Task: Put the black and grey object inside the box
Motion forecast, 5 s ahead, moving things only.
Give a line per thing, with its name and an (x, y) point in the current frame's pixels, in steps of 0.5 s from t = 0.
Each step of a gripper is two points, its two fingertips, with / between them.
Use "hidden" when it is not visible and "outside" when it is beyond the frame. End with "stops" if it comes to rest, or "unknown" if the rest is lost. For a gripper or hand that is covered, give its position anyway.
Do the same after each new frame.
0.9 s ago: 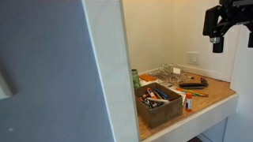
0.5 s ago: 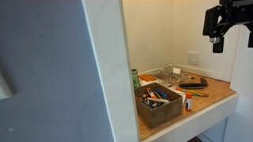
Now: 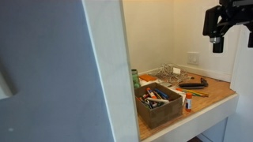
gripper: (251, 47)/(219, 52) (248, 44)/(222, 50) (220, 46)/(210, 51) (208, 52)/(208, 56) (207, 58)/(209, 62) (205, 58)/(207, 62) (201, 68)/(202, 73) (196, 77)/(196, 82) (192, 80)/(193, 84) (191, 83)/(193, 88) (191, 85)/(193, 89)

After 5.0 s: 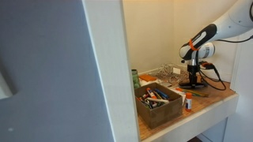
black and grey oblong case: (192, 85) (189, 76) (185, 69) (184, 68) (179, 70) (164, 79) (156, 87) (152, 92) (147, 96) stops
gripper: (191, 85)/(193, 89) (190, 77)/(192, 80) (186, 73)/(186, 72) (185, 73)/(186, 71) (181, 75)/(182, 73) (166, 83)/(164, 82) (160, 91)/(155, 91) (160, 96)/(151, 97) (157, 93)/(145, 94) (164, 78)/(156, 80) (183, 62)/(180, 65)

